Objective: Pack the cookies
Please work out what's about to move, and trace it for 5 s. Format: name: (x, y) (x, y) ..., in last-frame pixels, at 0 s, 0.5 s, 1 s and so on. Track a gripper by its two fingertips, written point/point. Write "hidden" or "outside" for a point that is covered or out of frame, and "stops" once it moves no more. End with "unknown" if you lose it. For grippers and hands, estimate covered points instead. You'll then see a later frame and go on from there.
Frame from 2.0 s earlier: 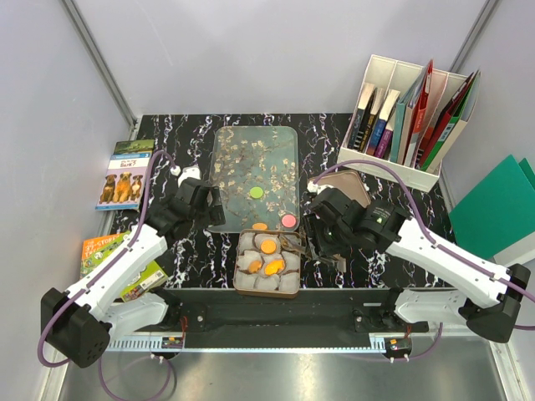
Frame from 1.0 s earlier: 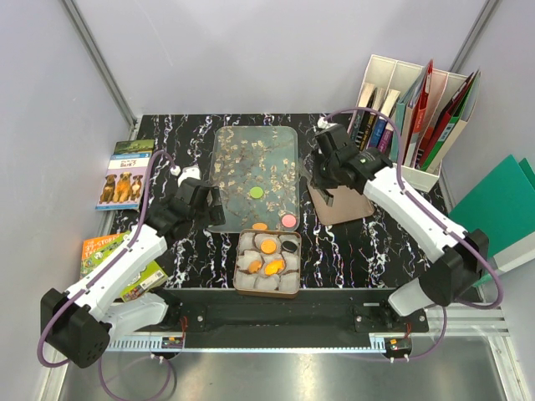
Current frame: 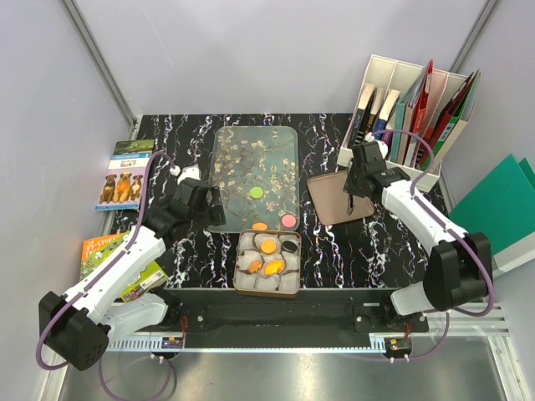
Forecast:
black tongs: (351, 182) (330, 169) (311, 157) (307, 160) stops
robot's right gripper: (349, 189)/(349, 189) (320, 164)/(320, 164) (304, 156)/(307, 157) (299, 164)/(317, 169) (322, 160)/(341, 167) (358, 210)/(361, 212) (359, 224)/(368, 230) (357, 221)/(364, 227) (358, 218)/(364, 225) (357, 215)/(362, 222) (359, 212)/(365, 220)

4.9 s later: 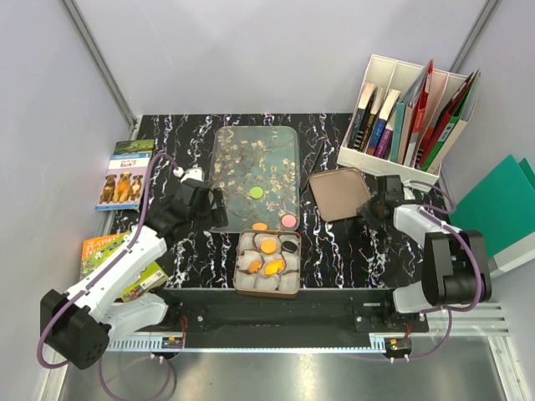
square rose-gold tin lid: (340, 195) (340, 195) (338, 199) (338, 199) (344, 185) (330, 193) (314, 201) (301, 207) (303, 198) (302, 180) (287, 166)
robot's left gripper: (197, 222)/(225, 217) (197, 222)/(225, 217) (197, 222)/(225, 217) (197, 221)/(225, 217) (197, 221)/(225, 217) (197, 221)/(225, 217) (197, 217)/(225, 212) (208, 198)/(233, 190) (231, 192)/(249, 192) (247, 187)/(256, 186) (256, 178)/(246, 169)
robot's right gripper: (359, 213)/(364, 220) (358, 209)/(363, 216) (361, 215)/(362, 217) (367, 212)/(367, 212) (375, 197)/(375, 197) (355, 178)/(355, 178) (339, 161)/(339, 161) (318, 177)/(318, 177) (320, 166)/(320, 166) (312, 143)/(312, 143) (292, 107)/(292, 107)

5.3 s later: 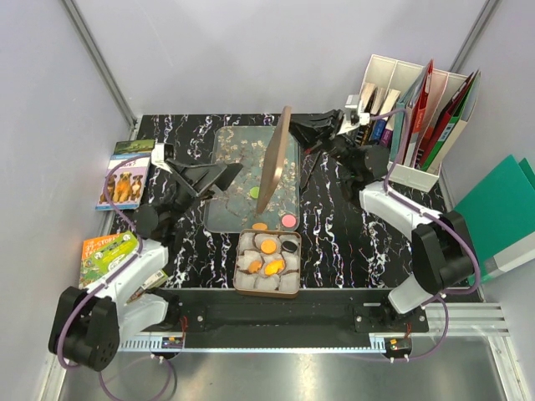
square rose-gold tin lid: (274, 160) (273, 165) (273, 167) (276, 168) (294, 164) (308, 162) (309, 171) (308, 185) (298, 192) (275, 208) (265, 242)
robot's left gripper: (240, 163)/(225, 163) (254, 171)/(243, 160) (271, 180)/(261, 165) (269, 173)/(263, 166) (269, 172)/(266, 169) (267, 172)/(265, 170) (267, 172)/(266, 170) (267, 171)/(267, 171) (256, 168)/(256, 168) (241, 182)/(241, 182) (240, 215)/(241, 215)
robot's right gripper: (282, 118)/(282, 118) (279, 121)/(279, 121) (276, 123)/(276, 123) (276, 123)/(276, 123) (278, 120)/(278, 120) (278, 137)/(278, 136) (279, 151)/(279, 151) (278, 154)/(278, 154) (287, 151)/(287, 150) (342, 157)/(342, 157) (352, 185)/(353, 186)

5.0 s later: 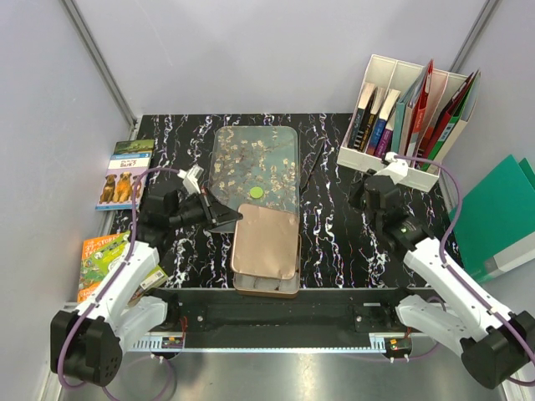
square rose-gold tin lid: (265, 241) (269, 245) (271, 255) (270, 255) (268, 257) (267, 258) (265, 258) (263, 258) (259, 258) (254, 258) (254, 258)
square cookie tin with paper cups: (267, 263) (267, 263) (267, 263) (267, 263) (266, 263) (266, 263) (264, 263) (262, 263) (254, 263) (249, 263) (249, 263)
robot's left gripper: (240, 215)/(241, 215) (243, 219)/(244, 219) (249, 229)/(250, 228) (245, 228)/(246, 228) (242, 234)/(243, 233) (240, 236)/(241, 235) (237, 237)/(238, 237) (236, 236)/(237, 236) (228, 238)/(239, 230) (222, 240)/(236, 231) (217, 237)/(231, 230)
robot's right gripper: (352, 185)/(353, 186) (343, 197)/(344, 198) (341, 198)/(342, 198) (340, 201)/(341, 201) (338, 202)/(339, 203) (310, 208)/(312, 209) (283, 228)/(284, 229) (275, 251)/(276, 251) (272, 252)/(272, 252) stops

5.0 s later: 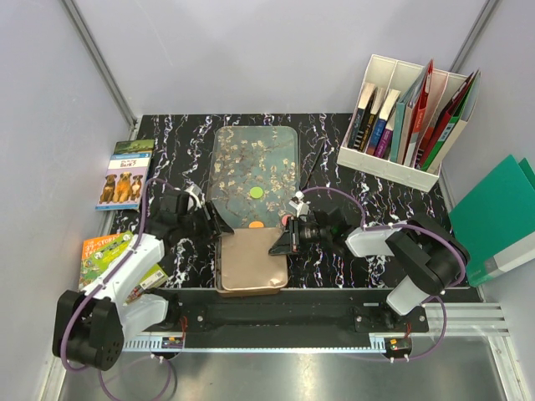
robot's left gripper: (218, 238)/(232, 231) (205, 234)/(220, 227) (201, 236)/(209, 232) (202, 241)/(205, 239) (208, 252)/(211, 250) (212, 252)/(214, 250) (213, 252)/(215, 250) (213, 252)/(215, 250) (213, 252)/(215, 252) (212, 254)/(215, 252) (204, 244)/(206, 242)
robot's right gripper: (270, 252)/(270, 252) (268, 252)/(269, 252) (274, 236)/(275, 236) (308, 241)/(308, 241) (298, 252)/(298, 252) (286, 254)/(286, 254) (282, 256)/(282, 256) stops

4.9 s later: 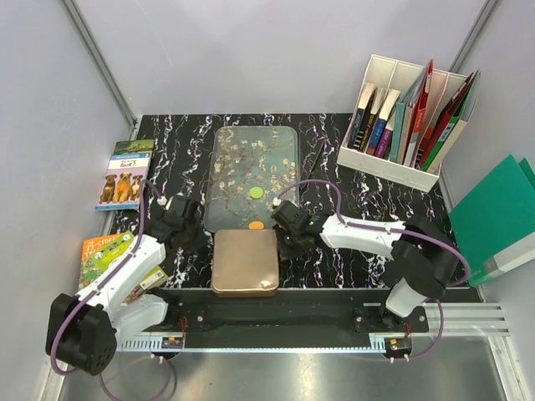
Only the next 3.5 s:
robot's left gripper: (205, 243)/(207, 242) (195, 243)/(197, 242) (192, 238)/(193, 238) (204, 263)/(204, 263) (207, 263)/(207, 263) (209, 264)/(209, 264) (206, 249)/(206, 249) (185, 230)/(186, 229)
robot's right gripper: (280, 258)/(281, 258) (294, 249)/(295, 249) (296, 241)/(297, 241) (285, 263)/(285, 263) (278, 265)/(278, 265) (279, 268)/(279, 268) (276, 265)/(276, 265) (288, 247)/(289, 247)

